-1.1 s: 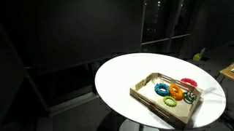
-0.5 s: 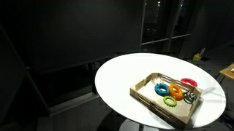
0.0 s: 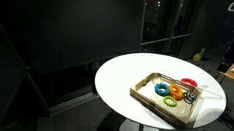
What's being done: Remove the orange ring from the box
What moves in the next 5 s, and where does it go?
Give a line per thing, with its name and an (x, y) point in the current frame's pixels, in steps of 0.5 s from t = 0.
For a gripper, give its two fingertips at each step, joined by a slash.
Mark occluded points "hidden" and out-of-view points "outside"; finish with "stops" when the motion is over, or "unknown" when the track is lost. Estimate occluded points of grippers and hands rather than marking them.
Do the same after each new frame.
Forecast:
gripper: (228, 67)/(223, 72) (208, 64)/(198, 68) (196, 68)/(184, 71) (188, 75)/(176, 79) (187, 80)/(174, 84) (187, 81)/(174, 85) (184, 84)/(171, 88) (180, 87)/(167, 90) (177, 89)/(166, 92) (172, 90)/(167, 91) (170, 89)/(167, 89)

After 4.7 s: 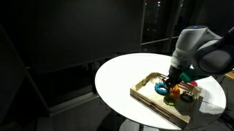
orange ring: (174, 91) (173, 85) (175, 72) (182, 67) (185, 71) (187, 75) (184, 77) (182, 79) stops
gripper: (171, 90)/(168, 90) (169, 85)/(167, 86) (172, 72)/(169, 72) (179, 67)/(176, 67) (183, 72)/(180, 72) (186, 74)/(180, 75) (189, 72)/(176, 74) (188, 70)/(174, 73) (190, 71)/(177, 74) (195, 69)/(182, 72) (199, 60)/(185, 63)

